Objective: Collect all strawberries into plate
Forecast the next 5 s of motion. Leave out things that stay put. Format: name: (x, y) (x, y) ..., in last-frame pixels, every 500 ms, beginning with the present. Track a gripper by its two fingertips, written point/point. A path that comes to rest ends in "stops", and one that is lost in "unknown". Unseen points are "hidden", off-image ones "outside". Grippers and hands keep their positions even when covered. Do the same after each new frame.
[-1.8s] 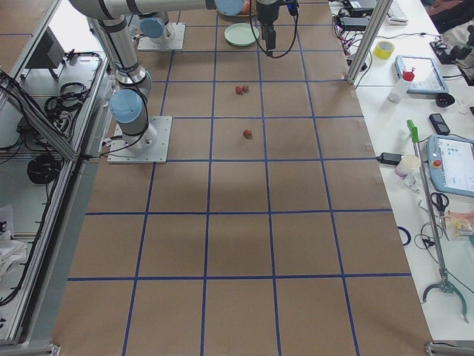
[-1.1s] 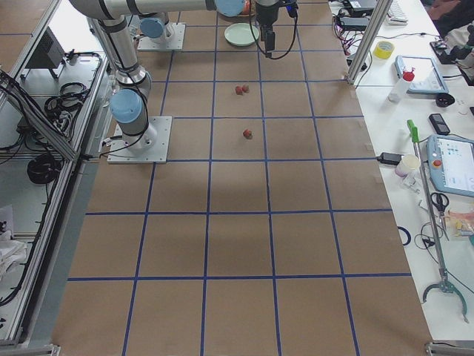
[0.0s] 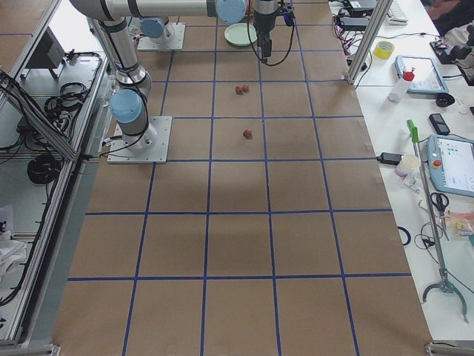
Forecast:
red strawberry: (238, 90) (238, 90) (238, 90) (238, 90) (238, 90) (238, 90) (238, 90) (238, 88) (238, 86) (238, 76) (234, 70)
red strawberry: (245, 88) (245, 88) (245, 88) (245, 88) (245, 88) (245, 88) (246, 88) (247, 87) (248, 85) (247, 75) (241, 68)
robot's right gripper: (260, 48)/(264, 63) (257, 57)/(261, 72) (258, 70)/(260, 84) (249, 78)/(251, 91) (245, 82)/(246, 94) (244, 83)/(245, 94) (241, 86)/(241, 95) (242, 88)/(242, 90) (243, 87)/(243, 89) (244, 77)/(244, 79) (235, 64)/(236, 66)

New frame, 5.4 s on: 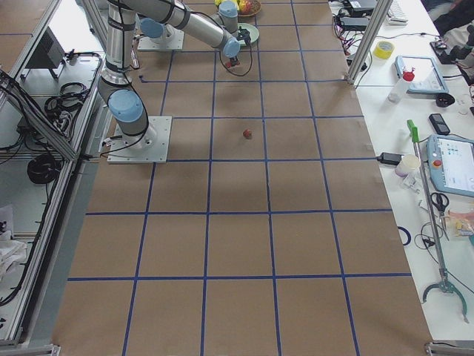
red strawberry: (247, 133) (247, 133) (247, 133) (247, 133) (247, 133) (247, 133) (247, 133) (247, 133) (247, 133) (249, 112) (251, 88)
robot's right gripper: (232, 65)/(233, 66) (231, 61)/(234, 69) (241, 53)/(244, 66) (261, 72)/(262, 86) (261, 110)/(261, 125) (251, 121)/(247, 136) (246, 123)/(242, 137) (247, 126)/(246, 138) (247, 128)/(246, 138) (249, 129)/(249, 134) (255, 92)/(255, 97)

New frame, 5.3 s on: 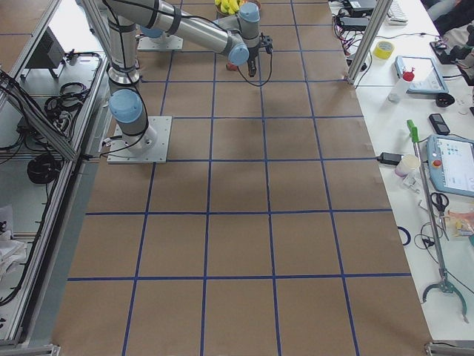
robot's left gripper: outside outside outside outside outside outside/(251, 2) (257, 20)/(259, 28) (256, 46)/(256, 55) (251, 61)/(250, 70) (248, 69)/(247, 76) (249, 71)/(249, 74)
robot's right gripper: (251, 72)/(252, 76) (249, 65)/(249, 69) (246, 68)/(247, 72) (245, 69)/(245, 75) (252, 54)/(252, 67) (266, 58)/(268, 73) (267, 36)/(272, 52) (251, 24)/(258, 38) (254, 44)/(261, 57) (258, 40)/(263, 53) (257, 37)/(262, 51)

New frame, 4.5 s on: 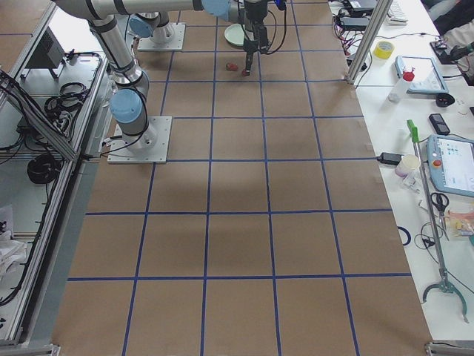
red strawberry: (245, 73) (245, 73) hidden hidden hidden hidden (243, 29) hidden hidden hidden hidden
robot's left gripper: (248, 69)/(248, 75) (248, 72)/(248, 75) (262, 51)/(262, 55) (262, 28)/(262, 31) (249, 26)/(249, 29) (248, 22)/(250, 30) (255, 21)/(258, 31) (250, 40)/(254, 50) (242, 56)/(245, 66) (235, 62)/(239, 71) (234, 66)/(236, 71)

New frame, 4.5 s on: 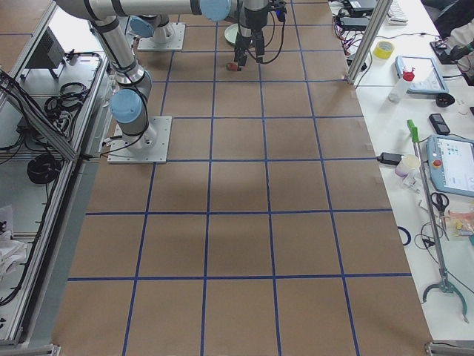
robot's left gripper: (236, 62)/(239, 71) (234, 66)/(236, 71) (239, 64)/(240, 67) (258, 39)/(259, 42) (256, 28)/(257, 32) (250, 30)/(251, 33) (249, 29)/(250, 33) (251, 26)/(254, 35) (244, 45)/(248, 54) (235, 62)/(237, 71) (234, 62)/(235, 72)

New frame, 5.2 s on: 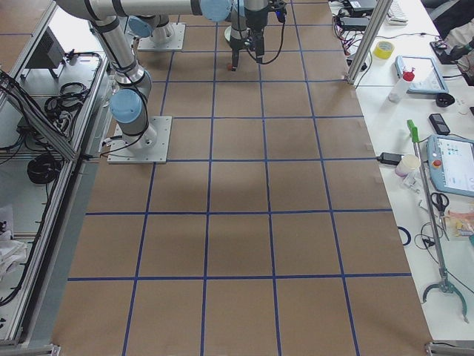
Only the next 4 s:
red strawberry: (230, 67) (233, 63) (236, 59) (239, 55) (246, 40) stops
robot's left gripper: (234, 61)/(234, 71) (233, 61)/(232, 71) (232, 65)/(232, 69) (241, 58)/(241, 61) (252, 32)/(253, 35) (248, 30)/(248, 33) (248, 29)/(249, 36) (255, 12)/(258, 22) outside/(262, 2)

